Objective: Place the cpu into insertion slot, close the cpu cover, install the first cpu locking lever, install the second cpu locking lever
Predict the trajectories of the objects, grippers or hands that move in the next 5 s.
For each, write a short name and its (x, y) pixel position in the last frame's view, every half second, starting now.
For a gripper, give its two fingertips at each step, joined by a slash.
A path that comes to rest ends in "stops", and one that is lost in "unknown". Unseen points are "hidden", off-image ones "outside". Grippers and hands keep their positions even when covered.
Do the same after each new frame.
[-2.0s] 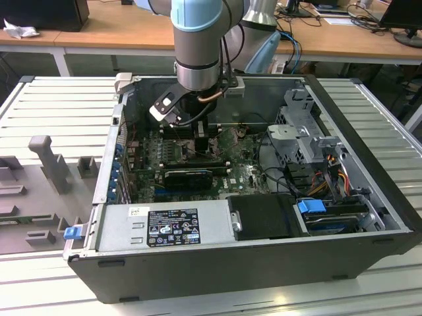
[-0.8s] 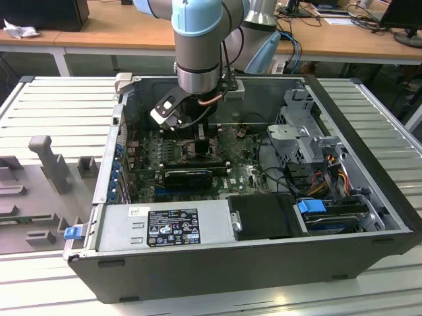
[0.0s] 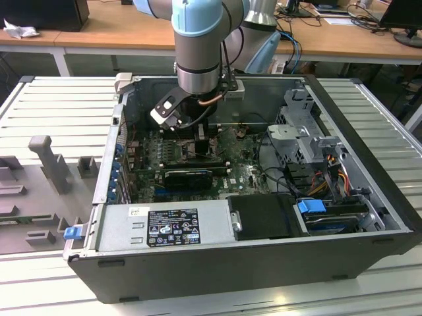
gripper: (201, 159)/(199, 145) (201, 159)/(199, 144) (201, 159)/(199, 143) (201, 158)/(199, 143) (201, 156)/(199, 141) (201, 154)/(200, 144) (201, 151)/(201, 150) (201, 150)/(201, 150) (201, 149)/(201, 149) stops

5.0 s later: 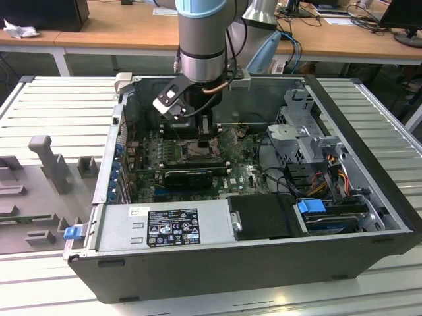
gripper: (204, 148)/(204, 147) (204, 146)/(204, 146) (204, 146)/(204, 145) (204, 144)/(204, 144) (204, 142)/(204, 142) (204, 141)/(204, 141) (205, 141)/(205, 141) (206, 141)/(206, 141) (207, 140)/(207, 140) stops

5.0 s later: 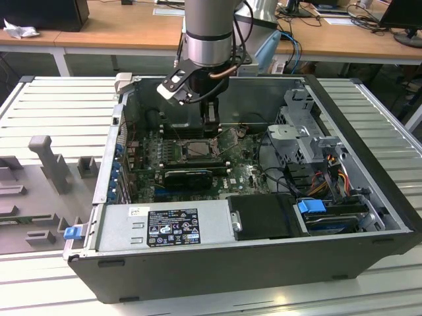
gripper: (209, 138)/(209, 138) (210, 138)/(210, 138) (211, 135)/(211, 135) (215, 135)/(215, 135) (220, 135)/(220, 135) (228, 135)/(228, 135) (230, 136)/(230, 136) (234, 137)/(234, 136) (241, 135)/(241, 134) (245, 136)/(245, 136) (242, 138)/(242, 138)

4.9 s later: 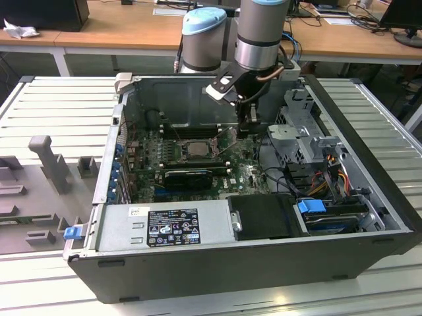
metal cpu cover: (225, 140) (223, 139) (222, 138) (221, 138) (220, 138) (219, 138) stops
gripper: (242, 138)/(242, 137) (240, 138)/(240, 138) (237, 138)/(237, 138) (235, 138)/(235, 138) (234, 138)/(234, 138) (232, 138)/(232, 138) (231, 138)/(231, 138) (230, 138)/(230, 138) stops

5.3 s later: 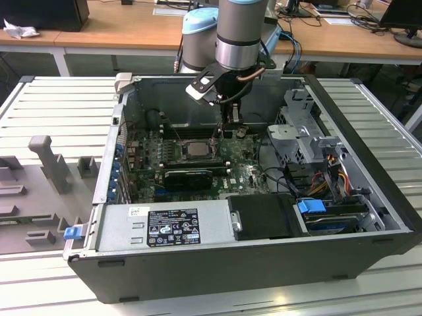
metal cpu cover: (216, 137) (215, 137) (215, 137) (214, 137) (214, 137) (214, 137) (213, 137) (212, 137) (202, 145) (198, 148) (198, 148)
gripper: (227, 138)/(227, 138) (226, 138)/(226, 138) (225, 138)/(225, 138) (224, 138)/(224, 138) (224, 138)/(224, 138) (223, 138)/(223, 138) (223, 138)/(223, 138) (221, 138)/(221, 138) (219, 138)/(219, 138) (218, 139)/(218, 138) (214, 142)/(214, 141)

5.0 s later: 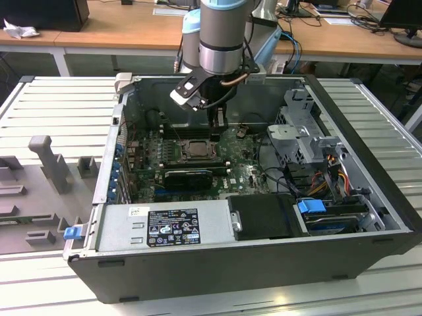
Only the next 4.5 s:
gripper: (214, 142)/(214, 141) (208, 143)/(208, 143) (206, 143)/(206, 143) (203, 143)/(203, 143) (199, 143)/(199, 143) (198, 143)/(198, 143) (197, 143)/(197, 143) (197, 140)/(197, 140) (198, 138)/(198, 138) (198, 134)/(198, 133)

